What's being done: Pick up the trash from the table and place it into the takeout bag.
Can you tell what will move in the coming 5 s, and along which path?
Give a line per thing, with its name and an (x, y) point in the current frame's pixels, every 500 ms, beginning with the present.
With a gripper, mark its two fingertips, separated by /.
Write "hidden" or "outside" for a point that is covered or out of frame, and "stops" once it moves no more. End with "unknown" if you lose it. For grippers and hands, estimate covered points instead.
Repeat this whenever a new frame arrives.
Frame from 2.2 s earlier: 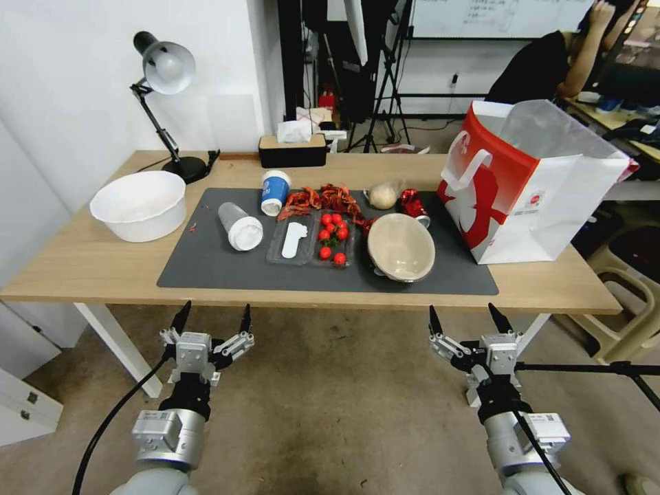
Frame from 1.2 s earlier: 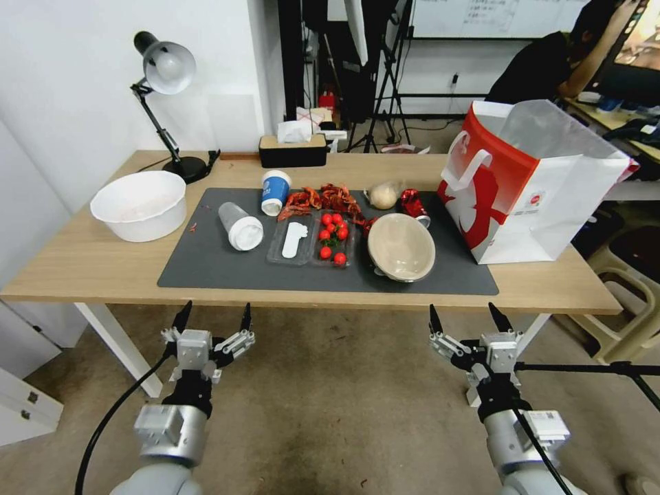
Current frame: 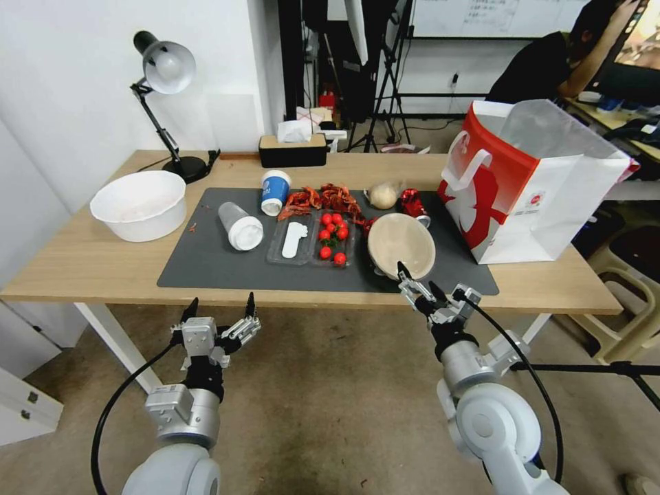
beige plastic bowl: (401, 249) (398, 248) (395, 247) (400, 232) (441, 159) (555, 76) (594, 83) hidden hidden hidden hidden
robot's right gripper: (433, 280)/(403, 261) (422, 282)/(398, 262) (412, 277)/(403, 269) (408, 274)/(408, 274) (445, 222)/(445, 221) (581, 122)/(581, 122) (626, 111)/(626, 111) (616, 127)/(604, 123) (629, 126)/(590, 108) (590, 124)/(548, 104) (522, 228)/(466, 227)

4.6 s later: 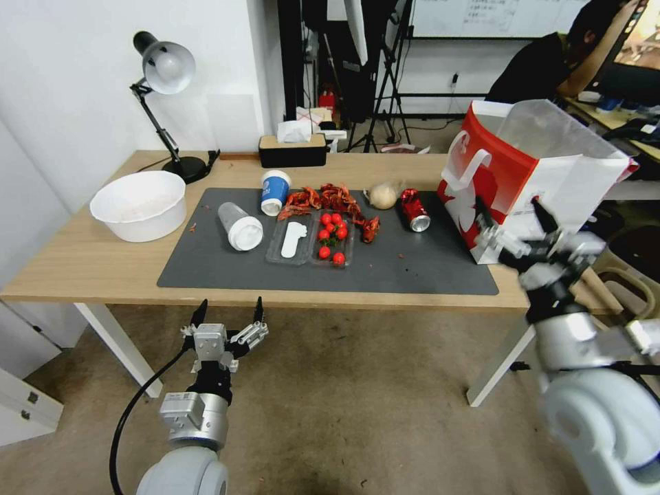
crushed red soda can: (415, 209) (415, 209) (415, 209) (415, 209) (415, 209) (415, 209) (415, 209) (415, 209) (414, 201) (423, 154) (504, 80)
robot's left gripper: (209, 300)/(260, 297) (209, 301)/(261, 298) (204, 300)/(255, 297) (203, 301)/(254, 298) (199, 298)/(250, 294) (192, 296)/(244, 291) (190, 296)/(243, 291) (190, 298)/(242, 293) (192, 299)/(244, 294) stops
robot's right gripper: (575, 140)/(531, 124) (508, 255)/(453, 253) (477, 309)/(426, 306) (479, 305)/(428, 301) (474, 264)/(428, 256) (451, 235)/(413, 225) (443, 221)/(408, 210) (435, 221)/(406, 212) (429, 222)/(411, 216) (427, 172)/(409, 167) (540, 88)/(518, 79)

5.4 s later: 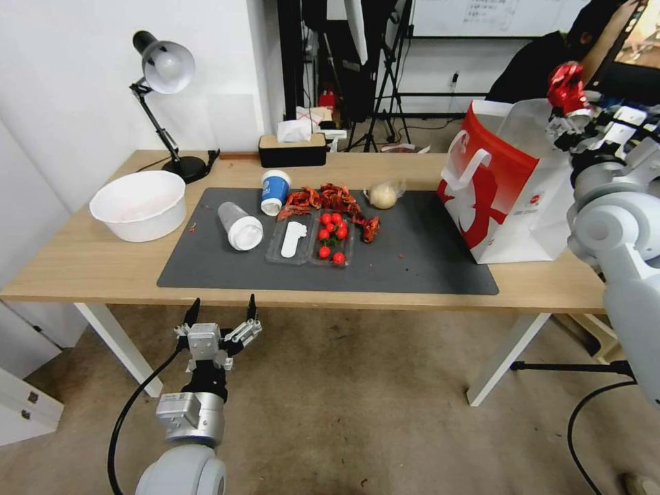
robot's right gripper: (592, 114)/(563, 104) (602, 120)/(551, 101) (512, 143)/(468, 141) (494, 231)/(441, 235) (481, 302)/(430, 303) (481, 303)/(429, 303) (483, 255)/(434, 249) (446, 211)/(406, 204) (421, 197)/(385, 188) (408, 194)/(376, 188) (393, 194)/(376, 191)

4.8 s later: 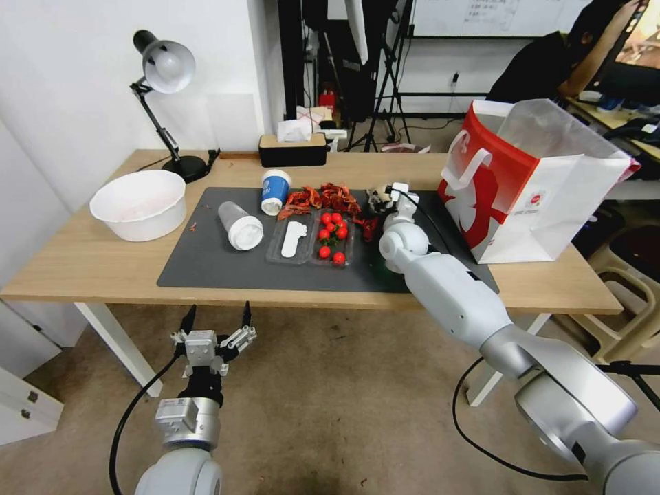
bun in clear plastic bag: (384, 195) (382, 193) (383, 183) (403, 113) (540, 64) (554, 106) hidden hidden hidden hidden hidden
robot's right gripper: (400, 195)/(376, 190) (386, 193)/(380, 192) (386, 183)/(385, 182) (400, 118)/(399, 118) (547, 62)/(545, 61) (566, 110)/(557, 107) (585, 117)/(549, 108) (586, 90)/(536, 72) (515, 141)/(462, 147) (496, 237)/(441, 242) (496, 296)/(443, 296)

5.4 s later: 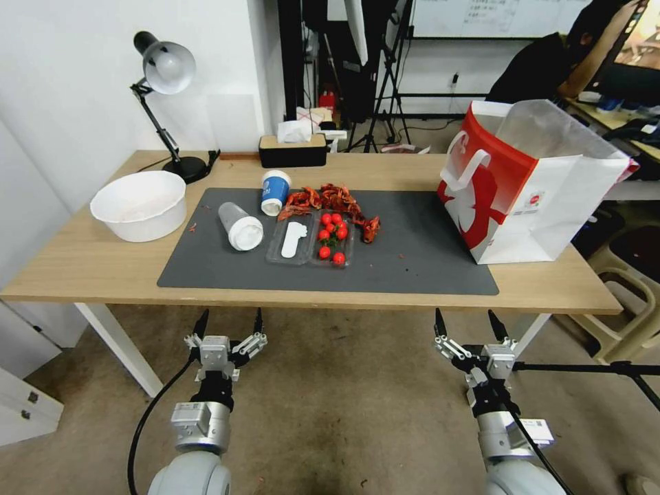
clear plastic cup with white lid: (240, 226) (240, 226) (240, 226) (240, 226) (240, 226) (244, 223) (245, 223) (268, 188) (321, 148) (394, 116) (471, 102)
robot's left gripper: (210, 311)/(260, 309) (213, 300)/(262, 300) (222, 253)/(266, 253) (223, 238)/(263, 243) (220, 233)/(259, 239) (234, 230)/(252, 234) (240, 232)/(245, 233) (245, 226)/(249, 228) (286, 166)/(290, 168) (381, 123)/(385, 126) (461, 98)/(466, 102)
robot's right gripper: (490, 310)/(439, 308) (491, 306)/(440, 304) (492, 304)/(441, 301) (493, 300)/(441, 296) (493, 299)/(442, 295) (494, 301)/(442, 296) (493, 301)/(441, 296) (493, 302)/(441, 297) (495, 304)/(443, 299) (498, 303)/(445, 297) (500, 301)/(446, 295)

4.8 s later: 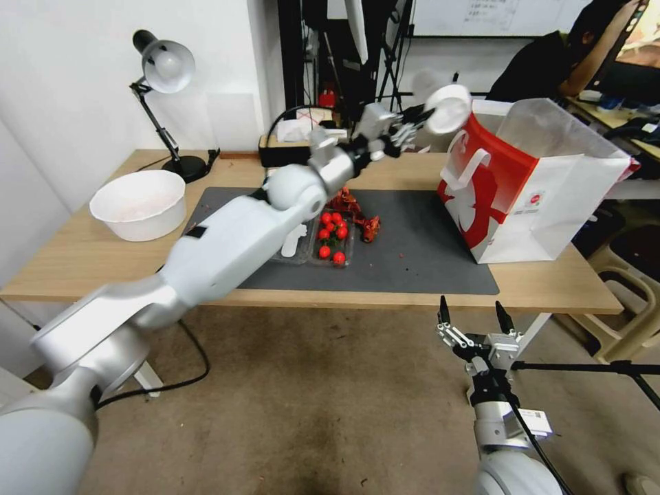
clear plastic cup with white lid: (441, 101) (517, 104) (534, 112) hidden hidden hidden hidden hidden hidden hidden hidden
robot's left gripper: (427, 106)/(431, 110) (501, 106)/(506, 110) (526, 112)/(531, 116) (525, 114)/(536, 123) (486, 101)/(520, 123) (354, 128)/(389, 148) (280, 163)/(315, 178) (235, 180)/(275, 194) (198, 226)/(243, 235) (151, 276)/(200, 278) (150, 289)/(199, 291)

